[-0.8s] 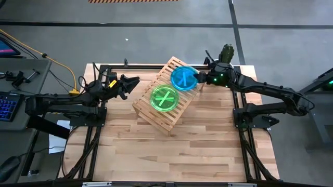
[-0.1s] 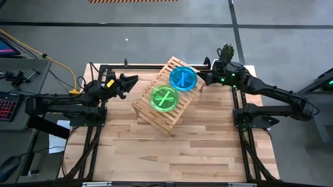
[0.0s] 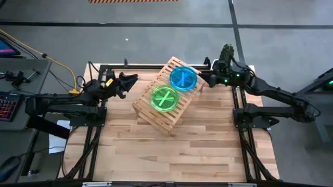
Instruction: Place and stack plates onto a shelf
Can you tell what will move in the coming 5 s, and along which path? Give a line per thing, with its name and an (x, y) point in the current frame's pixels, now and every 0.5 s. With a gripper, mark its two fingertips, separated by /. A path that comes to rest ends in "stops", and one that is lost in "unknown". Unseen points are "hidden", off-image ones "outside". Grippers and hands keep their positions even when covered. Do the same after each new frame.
robot's left gripper: (138, 75)/(138, 78) (139, 83)/(139, 84) (127, 98)/(127, 98) (124, 99)/(124, 99) (126, 98)/(126, 98) (127, 99)/(127, 99) (127, 99)/(127, 99) (128, 100)/(128, 100) (128, 100)/(128, 100) (130, 101)/(130, 101) (131, 105)/(131, 105)
robot's right gripper: (198, 74)/(201, 73) (200, 83)/(201, 79) (200, 83)/(201, 80) (201, 83)/(201, 80) (212, 89)/(212, 89) (218, 98)/(218, 98) (222, 105)/(222, 105) (215, 110)/(215, 110) (210, 112)/(210, 112) stops

